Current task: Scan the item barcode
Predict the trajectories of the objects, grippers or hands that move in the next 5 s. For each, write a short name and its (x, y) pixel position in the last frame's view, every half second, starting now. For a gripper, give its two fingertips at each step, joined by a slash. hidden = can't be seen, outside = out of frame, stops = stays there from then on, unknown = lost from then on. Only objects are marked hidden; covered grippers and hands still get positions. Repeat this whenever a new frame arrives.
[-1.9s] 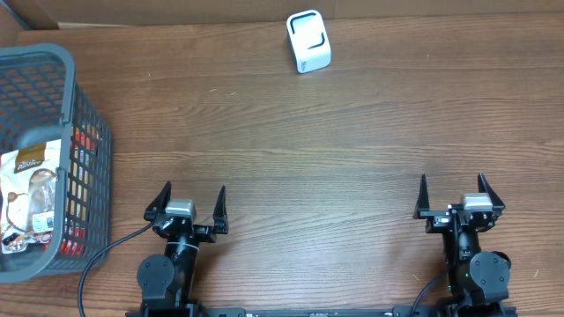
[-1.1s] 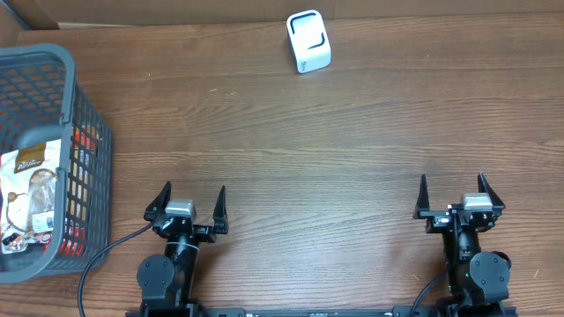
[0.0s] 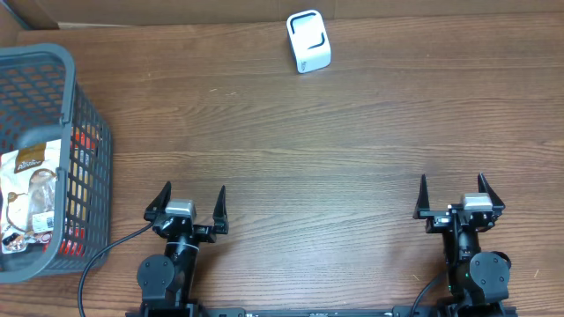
left gripper: (168, 182)/(223, 186) (168, 182)/(223, 186) (168, 182)/(223, 186) (168, 182)/(222, 185) (152, 159)/(214, 163) (116, 97)/(195, 99) (88, 62)/(173, 61) (36, 105)/(86, 91) (3, 149)/(35, 127) (9, 166)/(52, 145) (14, 175)/(56, 157)

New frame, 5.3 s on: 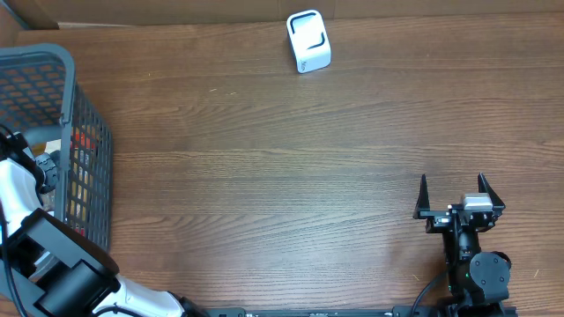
beige and brown snack pouch: (28, 195) (28, 195) (24, 186) (27, 160) (126, 134) (225, 108) (271, 148) (280, 159) (298, 162) (308, 163) (316, 174)
small teal packet: hidden hidden hidden (44, 170) (55, 179) (67, 188) stops
left gripper: (18, 180)/(58, 162) (27, 182)/(57, 169) (28, 171)/(43, 162) (20, 138)/(29, 130) (118, 123)/(132, 122) (216, 107)/(234, 113) (274, 134)/(291, 143) (287, 144)/(301, 154) (305, 148)/(318, 159) (312, 148)/(327, 158) (296, 138)/(341, 153)

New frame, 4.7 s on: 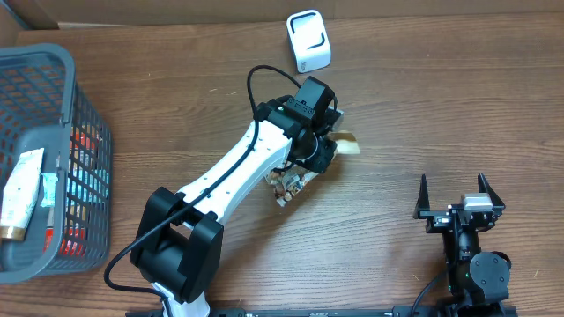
beige and brown snack pouch: (310, 164) (318, 178) stops
small teal packet: (67, 188) (67, 188) (67, 188) (67, 188) (67, 188) (67, 188) (66, 189) (43, 158) (96, 113) (231, 125) (254, 166)
left gripper: (312, 147)/(329, 156) (259, 116)/(318, 130) (106, 58)/(177, 53) (3, 127)/(32, 102) (18, 157)/(44, 139) (32, 186)/(57, 175) (37, 190)/(57, 183) (19, 158)/(32, 151) (73, 109)/(86, 106) (215, 109)/(233, 111) (247, 144)/(262, 148)

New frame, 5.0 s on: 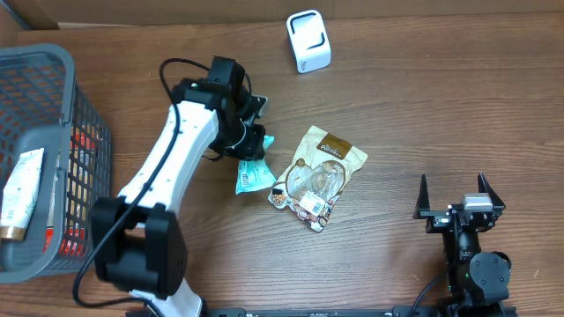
small teal packet: (254, 166) (240, 164) stops
spaghetti pack with orange ends: (72, 191) (72, 191) (72, 191) (72, 191) (72, 191) (72, 191) (72, 191) (71, 189) (65, 186) (52, 175) (31, 134)
left gripper: (247, 144)/(262, 148) (222, 139)/(274, 152) (144, 74)/(214, 75) (14, 109)/(73, 79) (3, 150)/(43, 123) (8, 173)/(51, 151) (27, 180)/(65, 168) (39, 182)/(73, 173) (45, 182)/(74, 175) (34, 170)/(60, 164) (8, 128)/(36, 120)

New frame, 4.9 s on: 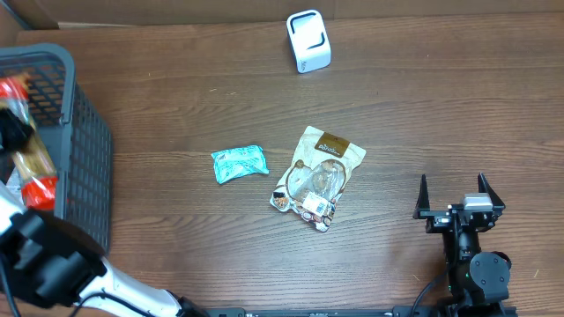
beige and brown snack pouch: (318, 179) (318, 179) (318, 179) (318, 179) (318, 179) (325, 180) (335, 182) stops
small teal packet: (240, 164) (240, 164) (240, 164) (240, 164) (245, 163) (263, 161) (279, 160) stops
spaghetti pack with orange ends: (26, 143) (47, 97) (121, 123) (208, 167) (210, 183) (227, 183) (239, 183) stops
left gripper: (7, 137)/(33, 129) (12, 92)/(51, 85) (94, 113)/(127, 109) (194, 151)/(218, 151) (197, 167)/(221, 168) (213, 168)/(237, 169) (209, 150)/(247, 152) (137, 120)/(199, 111) (34, 120)/(94, 95) (1, 154)/(45, 133) (2, 171)/(51, 157)

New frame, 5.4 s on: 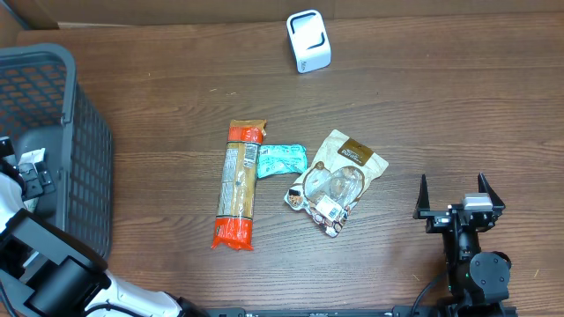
beige and brown snack pouch: (336, 182) (336, 182) (336, 182) (336, 182) (336, 182) (336, 182) (336, 182) (345, 185) stops
small teal packet: (280, 160) (280, 160) (280, 160) (280, 160) (280, 160) (280, 160) (280, 160) (290, 161) stops
white tube with gold cap: (22, 195) (25, 194) (32, 181) (21, 119) (91, 120) (182, 141) (214, 161) (213, 165) stops
left gripper: (5, 188)/(49, 178) (11, 196)/(54, 188) (21, 191)/(49, 184) (16, 141)/(42, 132) (83, 139)/(107, 134) (169, 152)/(190, 151) (201, 164)/(221, 165) (190, 165)/(233, 167) (156, 122)/(221, 123) (125, 118)/(200, 116) (107, 123)/(187, 120)

